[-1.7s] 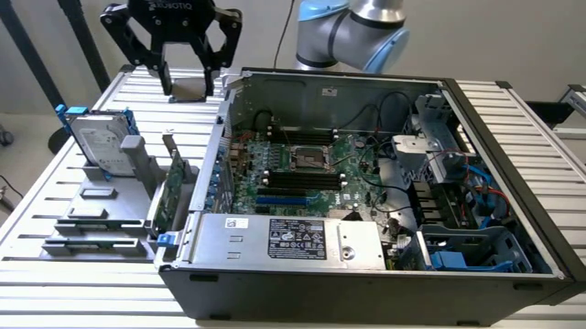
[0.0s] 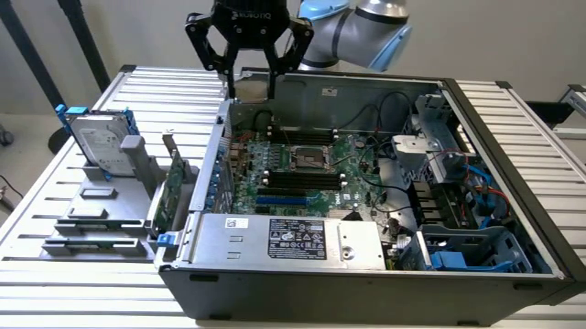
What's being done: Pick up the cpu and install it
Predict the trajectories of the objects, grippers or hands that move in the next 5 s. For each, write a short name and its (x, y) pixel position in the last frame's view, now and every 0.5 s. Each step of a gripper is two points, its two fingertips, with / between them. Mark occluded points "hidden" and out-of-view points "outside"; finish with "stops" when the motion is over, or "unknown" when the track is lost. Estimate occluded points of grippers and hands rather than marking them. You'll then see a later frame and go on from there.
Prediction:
silver square CPU: (251, 91) (263, 91) (276, 91) (288, 91) (295, 91) (300, 93) (305, 96) (309, 100) (312, 104) (313, 108) (314, 110)
gripper: (267, 95)/(234, 95) (282, 96)/(250, 96) (292, 96)/(262, 95) (301, 95)/(272, 95) (309, 94)/(281, 94) (313, 95)/(286, 95) (317, 99)/(291, 99) (321, 104)/(295, 103) (324, 108)/(299, 107) (326, 111)/(300, 110) (326, 114)/(302, 112)

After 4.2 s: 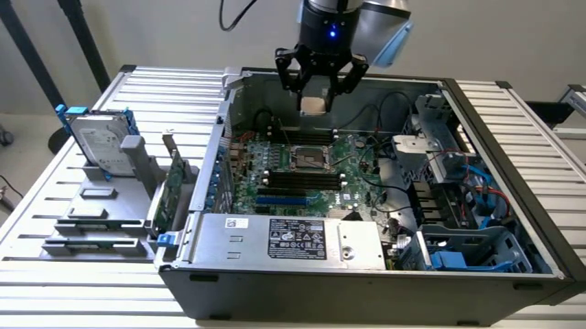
silver square CPU: (312, 106) (314, 109) (314, 111) (315, 112) (315, 112) (315, 112) (315, 112) (315, 114) (316, 117) (316, 120) (316, 122)
gripper: (325, 110)/(299, 109) (326, 112)/(301, 111) (327, 114)/(302, 113) (327, 117)/(303, 115) (327, 117)/(303, 115) (327, 117)/(303, 115) (327, 117)/(303, 115) (327, 118)/(303, 116) (328, 121)/(304, 118) (328, 125)/(304, 120) (328, 128)/(305, 122)

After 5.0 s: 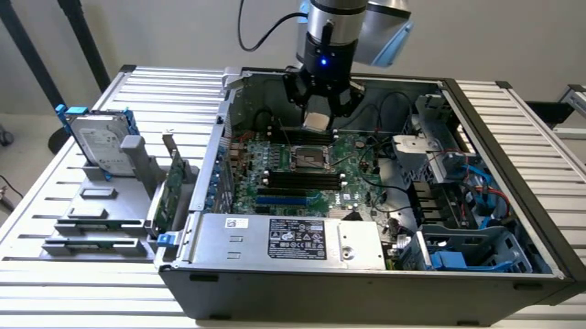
silver square CPU: (316, 122) (316, 126) (316, 129) (316, 132) (315, 134) (315, 137) (315, 140) (315, 142) stops
gripper: (328, 128)/(305, 122) (328, 131)/(306, 124) (328, 135)/(307, 127) (328, 138)/(308, 129) (327, 142)/(309, 131) (327, 145)/(310, 134) (326, 148)/(310, 136) (325, 151)/(311, 138) (324, 153)/(311, 139) stops

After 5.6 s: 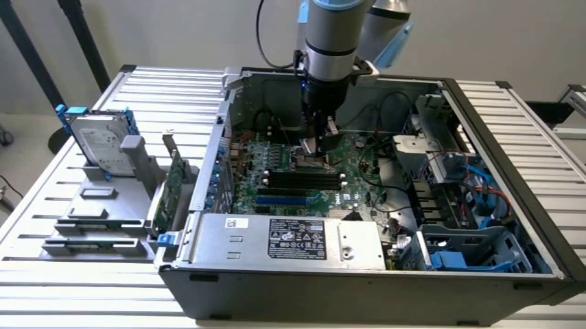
gripper: (319, 156)/(311, 140) (318, 157)/(312, 141) (317, 158)/(312, 142) (316, 159)/(313, 143) (313, 160)/(311, 144) (312, 160)/(310, 144) (313, 161)/(312, 145) (311, 163)/(309, 147) stops

